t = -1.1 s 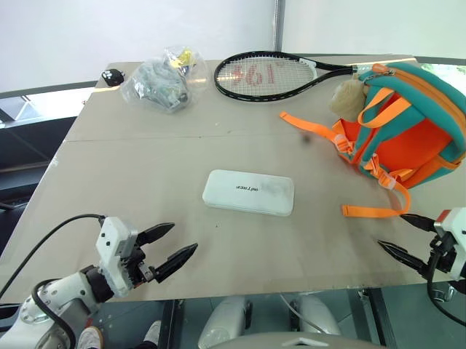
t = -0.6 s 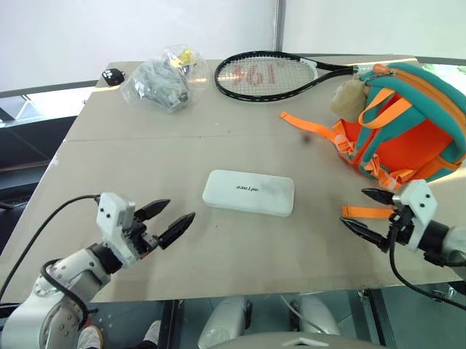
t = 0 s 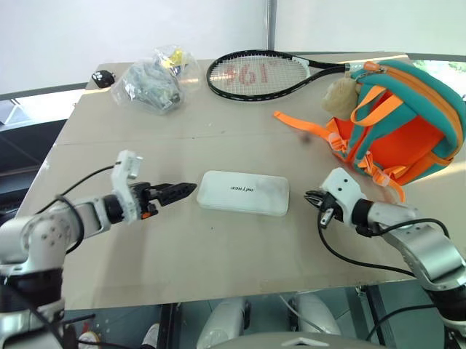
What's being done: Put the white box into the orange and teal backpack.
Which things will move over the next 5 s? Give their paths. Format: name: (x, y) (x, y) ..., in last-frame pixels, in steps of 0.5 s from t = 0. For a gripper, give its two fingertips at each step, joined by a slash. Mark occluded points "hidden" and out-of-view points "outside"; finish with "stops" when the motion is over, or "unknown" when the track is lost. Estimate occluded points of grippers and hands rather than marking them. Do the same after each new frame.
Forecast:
white box: (243, 193) (241, 197) (244, 205) (242, 197) (233, 171) (208, 144) (179, 127) (200, 129) (209, 134) (202, 148) (221, 147)
orange and teal backpack: (399, 123) (391, 121) (386, 121) (389, 122) (389, 119) (374, 111) (346, 110) (315, 131) (314, 133) (312, 132) (313, 129)
beige plush zipper charm: (341, 97) (335, 96) (331, 96) (334, 97) (335, 92) (321, 85) (297, 97) (292, 151) (297, 158) (307, 158) (288, 146)
left gripper: (197, 185)/(177, 185) (220, 191)/(208, 194) (233, 199)/(225, 202) (232, 193)/(225, 196) (224, 169)/(218, 173) (201, 143)/(197, 149) (175, 130)/(172, 136) (195, 135)/(191, 141) (200, 140)/(195, 146) (193, 153)/(189, 158) (206, 153)/(201, 153)
right gripper: (304, 196)/(306, 192) (291, 197)/(293, 193) (285, 195)/(287, 190) (304, 187)/(315, 178) (334, 149)/(356, 138) (324, 101)/(339, 100) (302, 99)/(309, 100) (317, 140)/(323, 136) (316, 140)/(322, 136) (315, 135)/(320, 131) (312, 135)/(317, 131)

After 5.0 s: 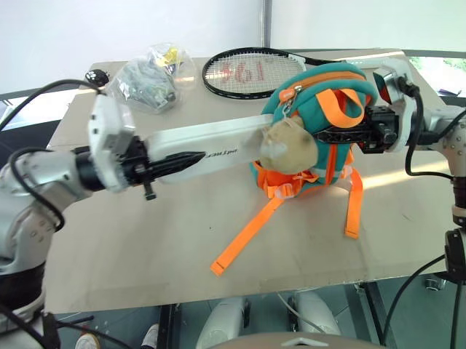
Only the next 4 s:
orange and teal backpack: (313, 129) (322, 137) (325, 148) (315, 140) (306, 132) (298, 128) (288, 122) (291, 126) (295, 132)
beige plush zipper charm: (288, 146) (269, 149) (260, 161) (259, 152) (261, 139) (240, 134) (206, 143) (213, 171) (221, 178)
left gripper: (206, 153)/(201, 153) (255, 141)/(251, 138) (304, 138)/(301, 134) (261, 140)/(255, 128) (244, 135)/(233, 128) (244, 131)/(234, 132) (207, 138)/(202, 143) (220, 170)/(207, 169) (199, 213)/(174, 201)
right gripper: (312, 135)/(317, 131) (306, 153)/(312, 148) (300, 169)/(307, 164) (293, 153)/(300, 149) (290, 143)/(297, 139) (298, 123)/(305, 121) (313, 97)/(319, 96) (318, 118)/(328, 110) (338, 187)/(356, 163)

